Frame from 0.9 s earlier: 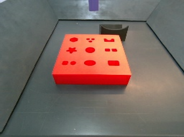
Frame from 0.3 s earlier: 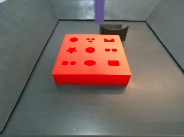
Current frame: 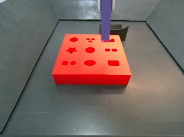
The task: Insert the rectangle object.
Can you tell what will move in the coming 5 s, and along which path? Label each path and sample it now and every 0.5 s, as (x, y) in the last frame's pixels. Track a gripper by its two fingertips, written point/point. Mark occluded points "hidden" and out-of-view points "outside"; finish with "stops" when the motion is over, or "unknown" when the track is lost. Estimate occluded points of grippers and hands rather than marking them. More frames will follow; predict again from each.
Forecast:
purple rectangular block: (106, 19) (107, 38) (111, 40) (115, 43) (115, 44) (117, 43) (117, 45) (116, 47) (115, 48) (115, 52) (114, 59)
robot gripper: (100, 12)/(113, 12) (101, 34)/(114, 36) (106, 34)/(116, 38) (111, 37)/(119, 42) (114, 38)/(118, 44) (117, 38)/(119, 44) (117, 40)/(119, 46) (116, 41)/(118, 47) (115, 43)/(116, 49) (115, 47)/(115, 53) (113, 54)/(114, 60)

